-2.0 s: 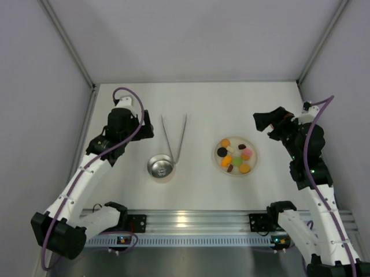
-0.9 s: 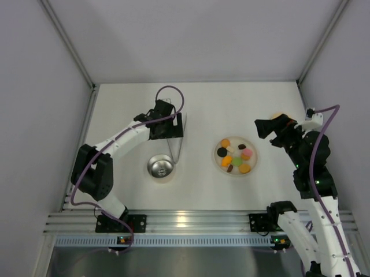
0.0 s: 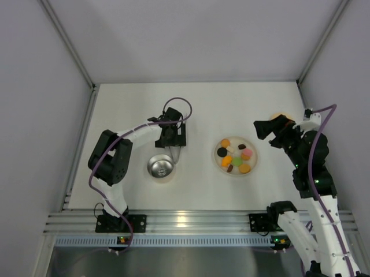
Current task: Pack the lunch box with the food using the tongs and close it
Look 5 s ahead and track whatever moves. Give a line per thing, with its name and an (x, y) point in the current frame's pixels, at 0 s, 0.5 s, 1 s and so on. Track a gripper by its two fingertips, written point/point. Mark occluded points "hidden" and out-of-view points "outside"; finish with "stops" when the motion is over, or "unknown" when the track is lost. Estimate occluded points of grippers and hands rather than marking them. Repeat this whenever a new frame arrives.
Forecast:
metal tongs: (175, 138) (175, 138) (175, 137) (179, 128) (179, 122) (182, 134) (182, 141) (183, 144) (183, 144) (189, 138) (191, 134)
robot's left gripper: (165, 147)/(183, 146) (165, 146)/(182, 146) (167, 145)/(180, 144) (172, 136)/(185, 136) (171, 133)/(185, 133) (172, 130)/(185, 131) (166, 145)/(183, 147) (170, 151)/(187, 154) (173, 153)/(189, 156) (181, 147)/(193, 150) (182, 141)/(197, 144)
robot's right gripper: (256, 121)/(273, 127) (255, 122)/(272, 128) (255, 124)/(271, 130) (254, 125)/(271, 131) (253, 127)/(270, 132) (253, 127)/(269, 133) (252, 129)/(268, 135) stops

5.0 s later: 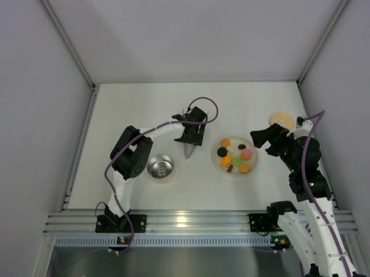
metal tongs: (191, 134) (191, 134) (192, 133) (189, 135) (188, 129) (190, 133) (201, 141) (213, 149) (225, 155) (234, 158) (236, 159)
robot's left gripper: (182, 141)/(197, 144) (183, 141)/(198, 143) (184, 139)/(198, 140) (184, 140)/(192, 141) (183, 137)/(192, 139) (180, 137)/(190, 139) (186, 138)/(196, 141) (207, 151)/(217, 156) (219, 161)/(229, 167) (223, 165)/(232, 171) (225, 164)/(234, 170)
robot's right gripper: (252, 132)/(269, 138) (252, 132)/(269, 138) (253, 132)/(270, 138) (253, 133)/(270, 138) (254, 134)/(270, 139) (253, 133)/(270, 138) (253, 133)/(270, 138) (255, 133)/(272, 138) (261, 133)/(279, 140) stops

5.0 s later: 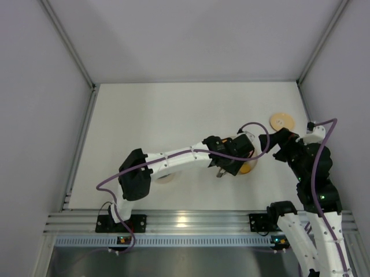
metal tongs: (236, 159) (236, 159) (236, 159) (232, 157) (217, 159) (183, 167) (157, 175) (151, 179) (151, 179) (161, 171) (203, 159)
round orange cookie: hidden hidden hidden hidden hidden hidden (167, 156) (159, 162) hidden hidden (159, 174)
robot's left gripper: (225, 164)/(234, 170) (226, 164)/(234, 169) (227, 164)/(233, 169) (225, 161)/(231, 166) (209, 163)/(216, 167) (173, 168)/(181, 170) (151, 178)/(159, 179) (144, 183)/(152, 184) (142, 183)/(154, 184) (149, 176)/(161, 178) (194, 159)/(206, 164)
robot's right gripper: (261, 135)/(279, 141) (261, 135)/(279, 141) (261, 135)/(279, 141) (261, 135)/(279, 141) (260, 135)/(279, 141) (256, 136)/(273, 143) (253, 137)/(270, 144) stops

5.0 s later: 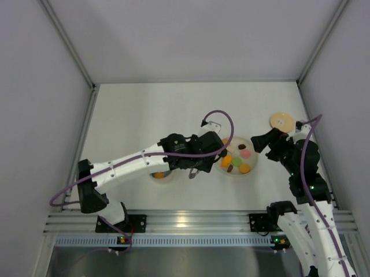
metal tongs: (206, 158) (218, 164) (220, 170) (220, 172) (220, 174) (218, 172) (201, 166) (161, 176) (154, 179) (158, 177) (196, 164)
brown chocolate piece: (230, 168) (230, 168) hidden hidden hidden hidden hidden (172, 157) (162, 161) hidden hidden
robot's left gripper: (196, 159)/(208, 164) (209, 168)/(219, 174) (210, 174)/(220, 179) (211, 175)/(220, 180) (213, 178)/(219, 182) (212, 176)/(217, 179) (196, 166)/(201, 168) (154, 180)/(160, 181) (147, 183)/(155, 184) (147, 180)/(158, 182) (192, 164)/(202, 169)

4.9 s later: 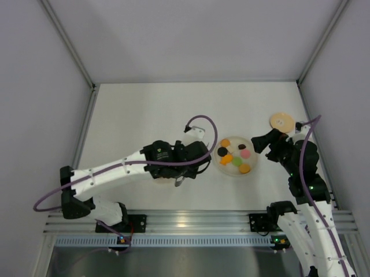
metal tongs: (192, 164) (213, 163) (221, 164) (219, 168) (215, 172) (216, 171) (218, 168) (217, 164) (212, 159) (204, 160) (171, 167)
orange fish-shaped cookie: (227, 159) hidden hidden hidden hidden hidden hidden hidden hidden hidden (180, 151)
robot's left gripper: (182, 165)/(193, 169) (210, 165)/(220, 171) (211, 165)/(221, 171) (209, 167)/(218, 172) (206, 172)/(215, 177) (207, 172)/(216, 177) (209, 172)/(216, 176) (210, 168)/(217, 171) (205, 162)/(212, 166) (198, 164)/(205, 167) (165, 169)/(172, 172)

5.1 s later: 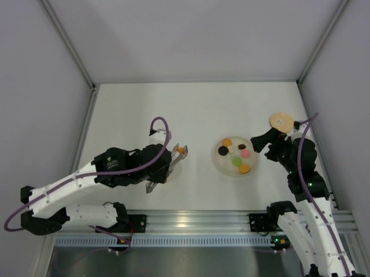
metal tongs: (166, 168) (151, 175) (150, 177) (156, 175) (202, 160) (228, 155) stops
orange fish-shaped cookie: (180, 151) (164, 156) (166, 169) stops
robot's left gripper: (160, 171)/(168, 173) (146, 178)/(154, 180) (143, 181)/(154, 182) (147, 177)/(159, 179) (190, 163)/(201, 168) (220, 160)/(230, 165) (219, 160)/(229, 165) (217, 159)/(226, 164) (216, 158)/(225, 163) (218, 160)/(226, 164) (219, 161)/(225, 164)

